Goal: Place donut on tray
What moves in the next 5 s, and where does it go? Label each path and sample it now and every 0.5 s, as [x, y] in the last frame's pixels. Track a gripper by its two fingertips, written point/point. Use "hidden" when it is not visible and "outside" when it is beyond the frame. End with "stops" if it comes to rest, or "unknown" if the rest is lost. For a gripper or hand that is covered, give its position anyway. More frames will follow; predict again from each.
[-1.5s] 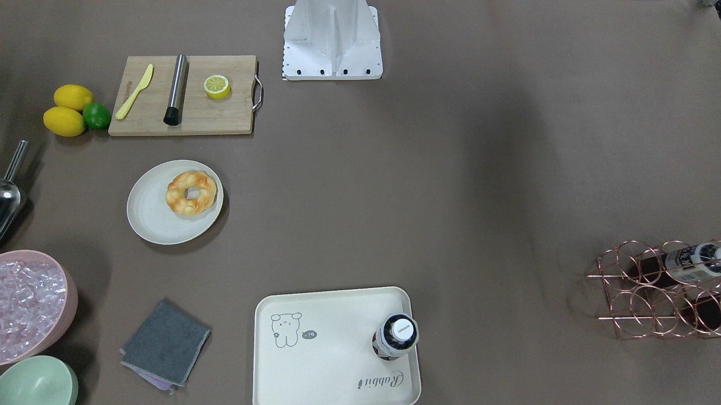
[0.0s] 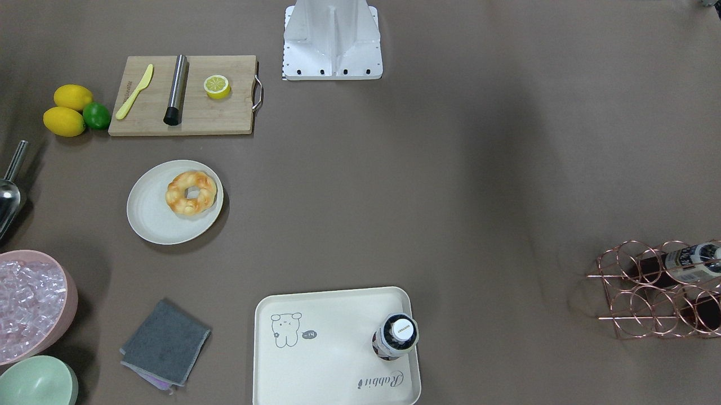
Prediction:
black robot gripper: outside outside outside outside outside outside outside [101, 186]/[96, 181] [126, 191]/[120, 186] [145, 195]/[139, 191] [149, 196]/[143, 193]

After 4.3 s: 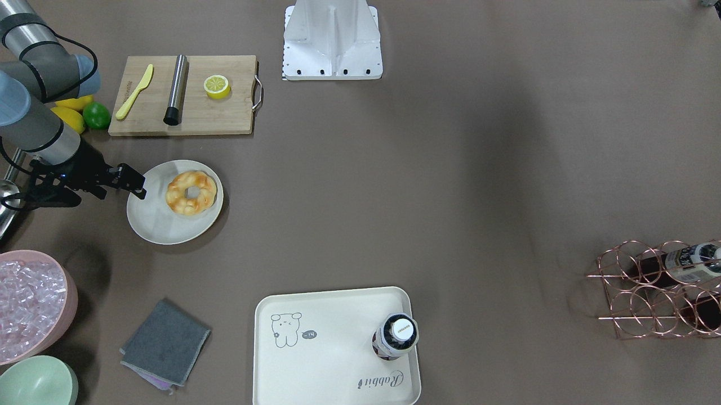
white round plate: [175, 201] [175, 201] [178, 201] [183, 200] [196, 212] [217, 241] [238, 269] [260, 299] [281, 328] [301, 357] [305, 357]
golden donut: [190, 192] [190, 192] [194, 191] [199, 190] [212, 202] [234, 230] [256, 258] [277, 288] [298, 318] [318, 347] [322, 349]
black robot gripper: [144, 195]/[137, 190] [147, 195]/[142, 193] [147, 195]/[143, 193] [145, 194]/[142, 193] [154, 206]/[151, 204] [173, 231]/[171, 229] [193, 256]/[190, 254] [218, 283]/[214, 281] [242, 311]/[238, 308] [265, 336]/[262, 334] [276, 335]/[272, 333]

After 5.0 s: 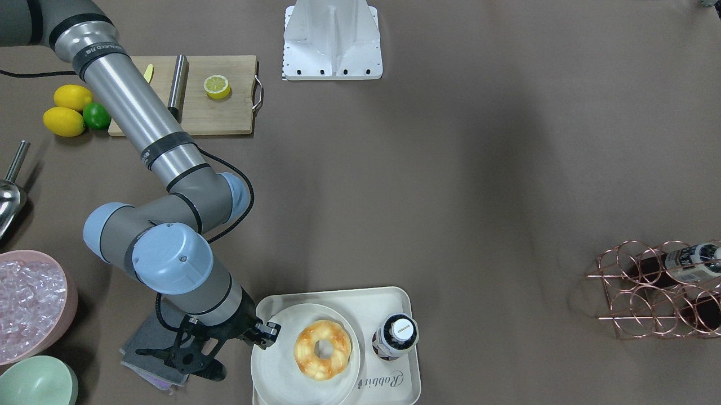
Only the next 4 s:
black robot gripper: [276, 335]/[273, 333] [283, 346]/[272, 334] [238, 310]/[228, 300] [188, 271]/[180, 264] outside outside outside outside outside

